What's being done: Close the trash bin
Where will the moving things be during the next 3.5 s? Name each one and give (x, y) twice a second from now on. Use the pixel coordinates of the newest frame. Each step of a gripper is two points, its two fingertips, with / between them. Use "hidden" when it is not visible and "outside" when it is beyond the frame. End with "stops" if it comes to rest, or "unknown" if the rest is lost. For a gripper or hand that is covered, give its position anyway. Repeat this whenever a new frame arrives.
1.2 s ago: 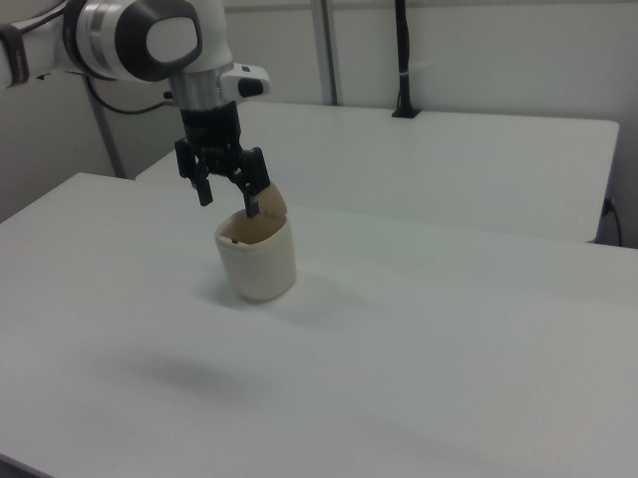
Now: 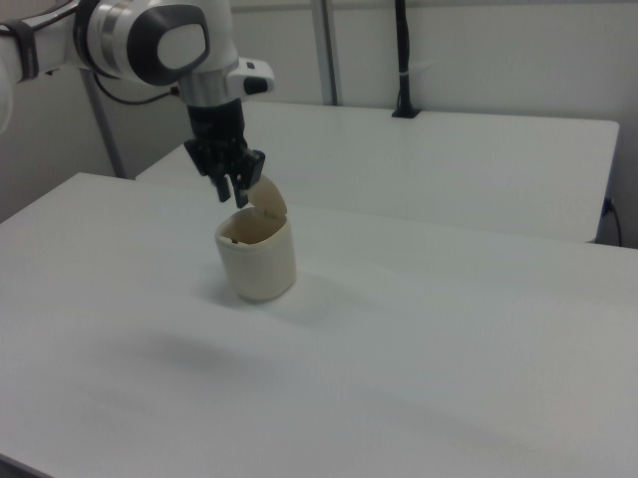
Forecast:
cream trash bin lid: (261, 193) (261, 193) (261, 195) (256, 208) (253, 219) (254, 222) stops
gripper: (245, 204)/(227, 199) (260, 147)/(257, 146) (271, 149)/(271, 149) (259, 181)/(259, 181) (244, 227)/(243, 227) (245, 232)/(245, 232) (249, 229)/(247, 229) (243, 213)/(217, 209)

